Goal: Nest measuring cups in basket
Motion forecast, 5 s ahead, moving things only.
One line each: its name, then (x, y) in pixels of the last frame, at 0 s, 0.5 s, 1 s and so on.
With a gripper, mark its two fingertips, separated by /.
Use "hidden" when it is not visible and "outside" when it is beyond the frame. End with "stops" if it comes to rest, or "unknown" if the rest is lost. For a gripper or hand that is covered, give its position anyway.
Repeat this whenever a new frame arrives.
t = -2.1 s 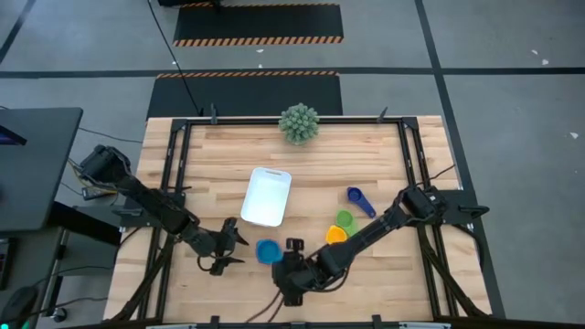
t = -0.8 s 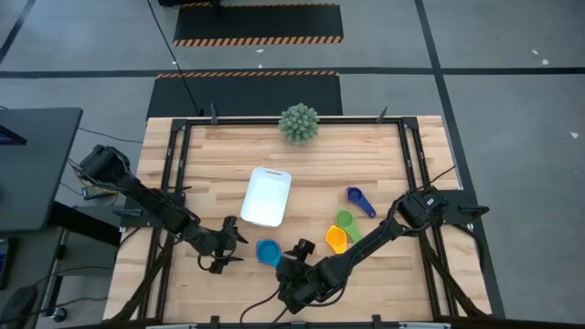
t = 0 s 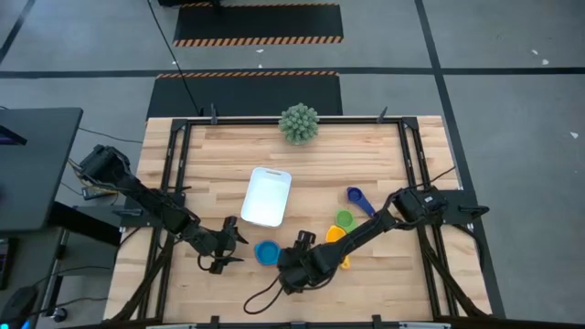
light blue measuring cup: (273, 255) (272, 253) (274, 251) (282, 251) (296, 255) (299, 262) stops
purple measuring cup: (273, 255) (272, 253) (274, 252) (281, 251) (295, 255) (298, 262) stops
robot's left gripper: (248, 244)/(244, 260) (248, 244)/(244, 260) (248, 244)/(244, 260) (248, 244)/(244, 260) (248, 244)/(244, 260) (248, 244)/(244, 261) (248, 245)/(244, 261) (249, 246)/(245, 262) (257, 251)/(253, 267) (270, 260)/(266, 276) (280, 261)/(278, 277)
robot's right gripper: (289, 264)/(293, 251) (284, 260)/(286, 249) (288, 257)/(289, 249) (298, 255)/(299, 248) (321, 254)/(321, 246) (316, 268)/(318, 259) (324, 283)/(328, 266) (340, 268)/(346, 252) (334, 262)/(339, 247) (336, 255)/(342, 242) (326, 248)/(333, 237)

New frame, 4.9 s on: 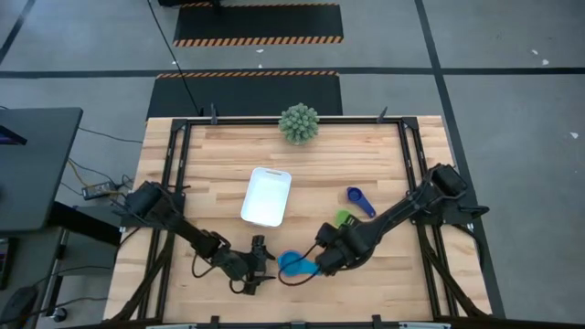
yellow measuring cup: hidden hidden (339, 243) (341, 242) (340, 242) (336, 243) (330, 242) (319, 246) (305, 260) (301, 266) (302, 265)
robot's left gripper: (277, 260)/(275, 277) (283, 263)/(280, 280) (278, 268)/(273, 285) (262, 259)/(258, 273) (257, 256)/(253, 271) stops
robot's right gripper: (329, 249)/(337, 237) (329, 247)/(336, 236) (329, 248)/(334, 239) (331, 245)/(333, 241) (333, 247)/(333, 247) (332, 247)/(332, 247) (324, 245)/(324, 245) (318, 251)/(318, 251) (295, 274)/(295, 274) (296, 278)/(296, 278) (299, 274)/(299, 274)

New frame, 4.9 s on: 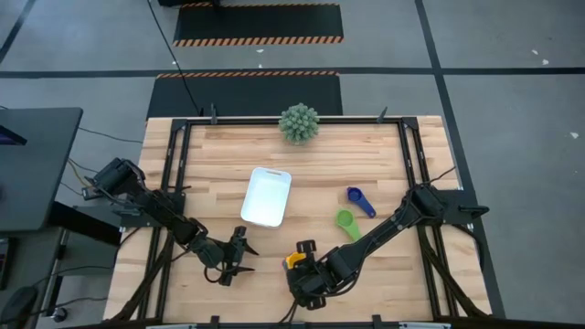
robot's right gripper: (298, 274)/(298, 274) (299, 277)/(299, 275) (306, 274)/(305, 266) (320, 274)/(322, 257) (328, 276)/(330, 260) (347, 258)/(350, 244) (347, 242)/(352, 232) (348, 235)/(359, 222) (348, 234)/(357, 222) (350, 234)/(354, 225) (348, 238)/(352, 229)

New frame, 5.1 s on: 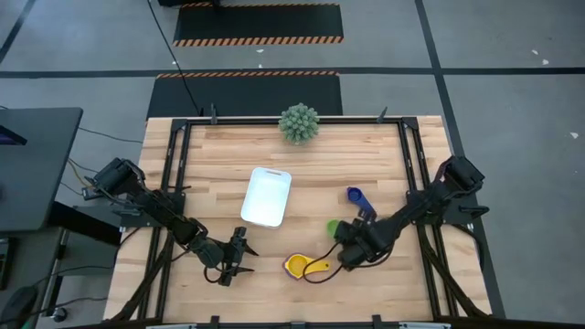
green measuring cup: (342, 232) (327, 241) (310, 260) (303, 267) stops
robot's right gripper: (347, 238)/(351, 229) (333, 249)/(336, 239) (315, 268)/(317, 257) (313, 273)/(314, 262) (315, 270)/(315, 259) (315, 269)/(314, 258) (315, 268)/(314, 258) (315, 265)/(312, 253) (319, 266)/(316, 253) (319, 263)/(318, 248) (317, 268)/(315, 250)

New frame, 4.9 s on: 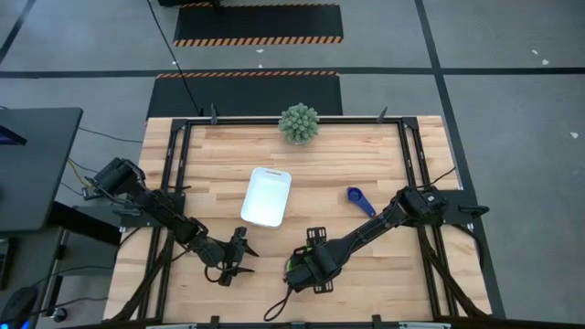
robot's right gripper: (317, 268)/(315, 249) (323, 269)/(320, 251) (314, 269)/(313, 250) (311, 272)/(311, 252) (318, 273)/(318, 253) (319, 275)/(319, 255) (335, 265)/(335, 245) (341, 246)/(342, 226) (340, 224)/(345, 205) (350, 215)/(357, 197) (358, 204)/(368, 189)

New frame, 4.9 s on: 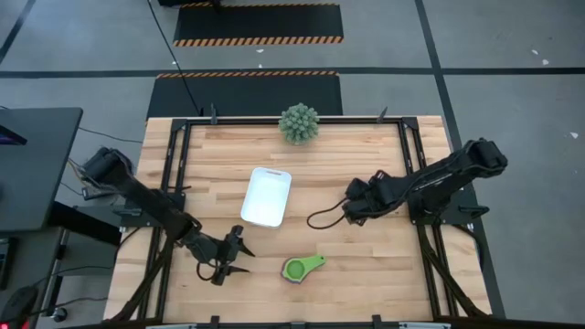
dark blue measuring cup: hidden (360, 200) (360, 200) (357, 202) (351, 207) (341, 218) (331, 233) (316, 247) (304, 262) (302, 271) (302, 271)
robot's right gripper: (357, 202)/(367, 188) (358, 208)/(369, 193) (356, 209)/(366, 194) (356, 209)/(362, 200) (357, 209)/(362, 201) (343, 224)/(346, 215) (332, 242)/(334, 232) (321, 250)/(322, 239) (305, 272)/(304, 259) (312, 274)/(309, 262) (308, 270)/(304, 258)

